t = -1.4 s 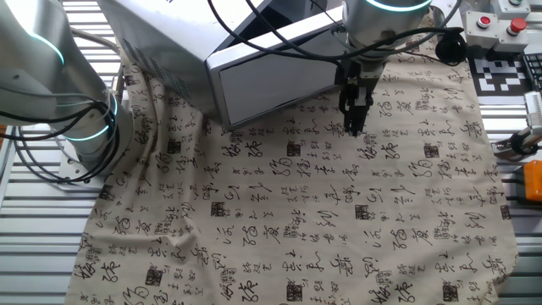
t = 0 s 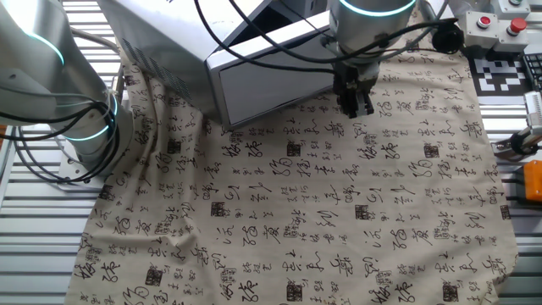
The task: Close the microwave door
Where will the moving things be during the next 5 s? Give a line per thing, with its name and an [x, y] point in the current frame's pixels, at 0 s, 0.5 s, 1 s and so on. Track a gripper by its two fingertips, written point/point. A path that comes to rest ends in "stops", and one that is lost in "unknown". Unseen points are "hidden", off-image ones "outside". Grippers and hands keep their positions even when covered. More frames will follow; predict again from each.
gripper: [344, 107]/[347, 114] [345, 111]/[345, 111] [344, 111]/[344, 111] [342, 111]/[342, 111] [367, 127]/[367, 127] [379, 134]/[379, 134] [377, 134]/[377, 134] [378, 131]/[378, 131] [381, 105]/[381, 105] [369, 80]/[374, 88] [377, 88]/[377, 88]

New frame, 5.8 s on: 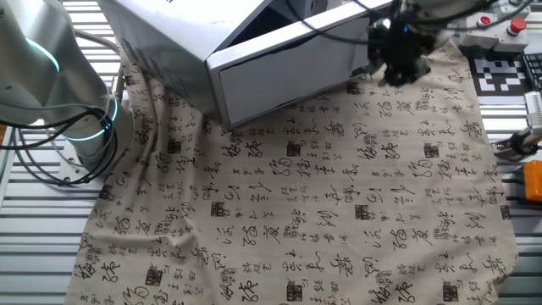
silver microwave door: [298, 62] [297, 62] [295, 60] [290, 56] [285, 50] [282, 48] [282, 48] [280, 47] [276, 44] [273, 42] [271, 42]
gripper: [374, 70]/[380, 77] [370, 44]/[375, 52] [365, 28]/[370, 37] [350, 18]/[354, 26] [337, 12]/[340, 20] [339, 19]/[344, 27] [340, 17]/[344, 26] [339, 3]/[343, 11] outside outside outside

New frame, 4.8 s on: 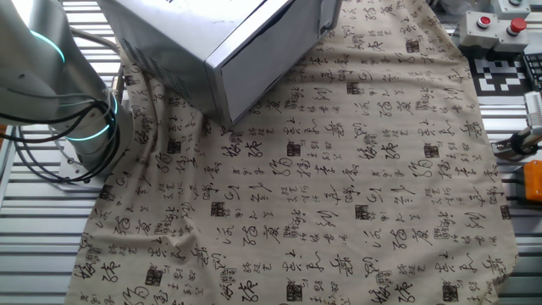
gripper: outside outside/[339, 7] [344, 6]/[348, 14] [343, 6]/[347, 14] [343, 7]/[347, 14] outside/[346, 6] outside outside outside outside outside

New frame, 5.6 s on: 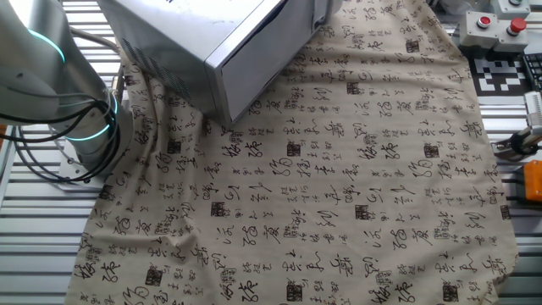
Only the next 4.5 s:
gripper: outside [328, 5]/[328, 5] [327, 5]/[331, 11] [326, 6]/[330, 12] [326, 6]/[330, 12] [326, 6]/[330, 12] [328, 8]/[329, 10] [332, 24]/[338, 31] [351, 59]/[357, 66] [349, 58]/[356, 65]

